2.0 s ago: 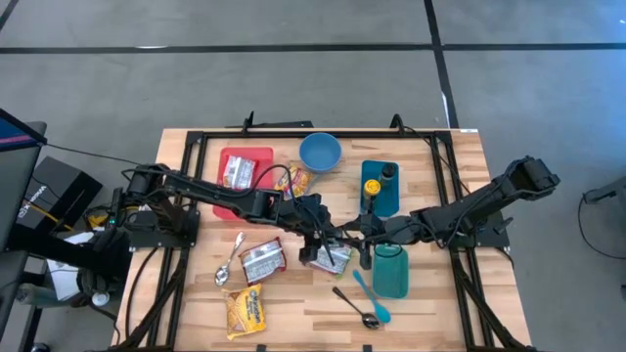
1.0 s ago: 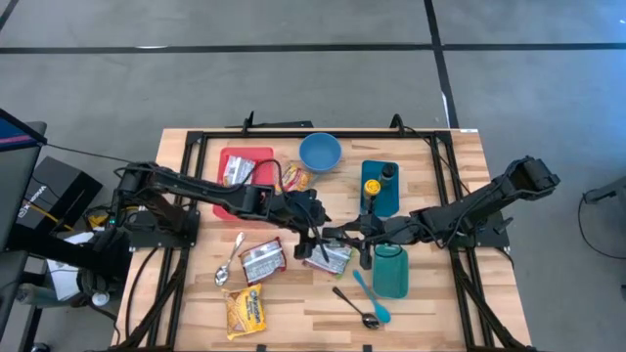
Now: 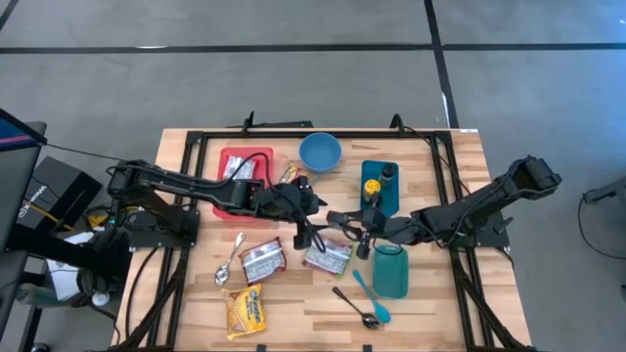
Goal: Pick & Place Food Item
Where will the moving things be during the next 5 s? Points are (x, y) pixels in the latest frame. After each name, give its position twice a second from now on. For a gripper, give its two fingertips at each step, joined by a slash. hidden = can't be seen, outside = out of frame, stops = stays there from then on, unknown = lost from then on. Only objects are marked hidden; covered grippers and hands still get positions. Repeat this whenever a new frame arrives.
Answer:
robot's right gripper: (340, 223)/(343, 215) (365, 207)/(370, 200) (388, 188)/(394, 184) (390, 183)/(396, 181) (391, 181)/(397, 179) (393, 179)/(399, 177) (392, 183)/(399, 181) (390, 187)/(397, 185) (387, 191)/(394, 190) stops

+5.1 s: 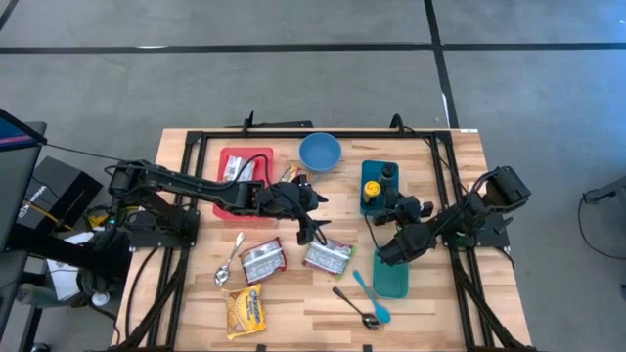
robot's left gripper: (328, 201)/(331, 220) (328, 201)/(331, 220) (327, 201)/(330, 220) (325, 202)/(328, 222) (321, 214)/(323, 233) (303, 221)/(305, 239) (292, 202)/(296, 220) (291, 195)/(296, 211) (298, 199)/(301, 215) (296, 193)/(298, 207) (297, 197)/(299, 209)
robot's right gripper: (387, 195)/(397, 194) (386, 196)/(397, 194) (386, 194)/(398, 191) (387, 190)/(399, 186) (380, 191)/(390, 186) (377, 193)/(385, 188) (376, 193)/(382, 190) stops

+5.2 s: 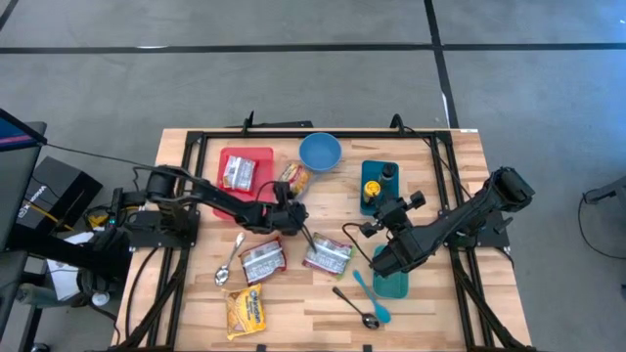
blue ramen packet: (295, 180) (295, 180) (296, 181) (298, 183) (304, 192) (311, 200) (306, 193) (279, 162) (259, 158) (250, 162) (248, 167)
robot's left gripper: (296, 194)/(298, 204) (296, 193)/(298, 200) (297, 195)/(298, 198) (299, 200)/(299, 200) (304, 206)/(304, 206) (306, 202)/(306, 202) (294, 185)/(294, 185) (268, 155)/(268, 155) (249, 145)/(249, 145) (247, 153)/(247, 153) (244, 159)/(244, 159)

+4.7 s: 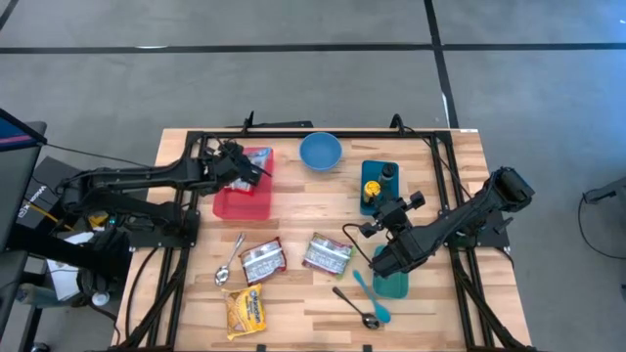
blue ramen packet: (248, 165) (248, 168) (248, 169) (250, 171) (251, 172) (253, 174) (258, 184) stops
robot's left gripper: (244, 156)/(244, 156) (243, 160)/(243, 160) (241, 162)/(241, 162) (241, 164)/(245, 166) (237, 163)/(249, 168) (239, 166)/(252, 171) (238, 161)/(250, 166) (249, 161)/(259, 168) (269, 177)/(273, 186) (274, 206)/(276, 216) (269, 234)/(268, 244)

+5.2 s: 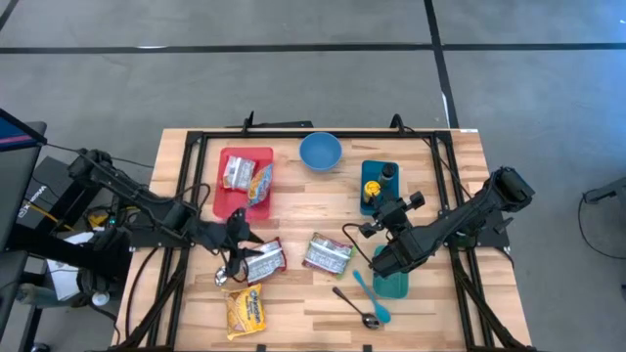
robot's left gripper: (265, 243)/(264, 253) (251, 256)/(252, 264) (239, 256)/(241, 262) (239, 255)/(242, 261) (239, 256)/(242, 261) (244, 259)/(246, 265) (244, 260)/(245, 264) (244, 262)/(244, 262) (250, 261)/(250, 261) (256, 254)/(256, 254) (261, 244)/(261, 244)

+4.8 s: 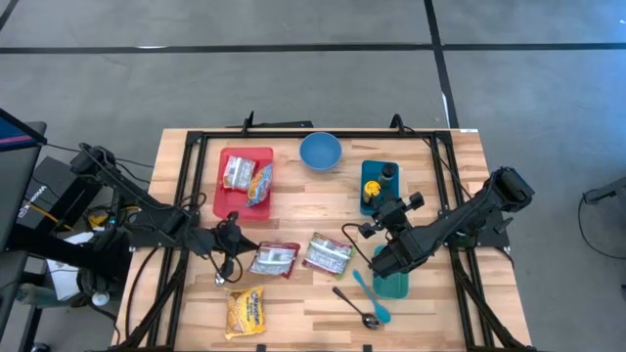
red ramen packet: (275, 259) (272, 253) (274, 242) (273, 233) (265, 208) (253, 187) (244, 190) stops
robot's left gripper: (259, 248)/(259, 248) (263, 240)/(263, 240) (266, 231)/(266, 231) (267, 221)/(267, 221) (258, 194)/(258, 194) (247, 165)/(247, 165) (238, 147)/(238, 147) (242, 152)/(242, 152) (256, 185)/(256, 185) (263, 245)/(263, 245) (258, 258)/(258, 258)

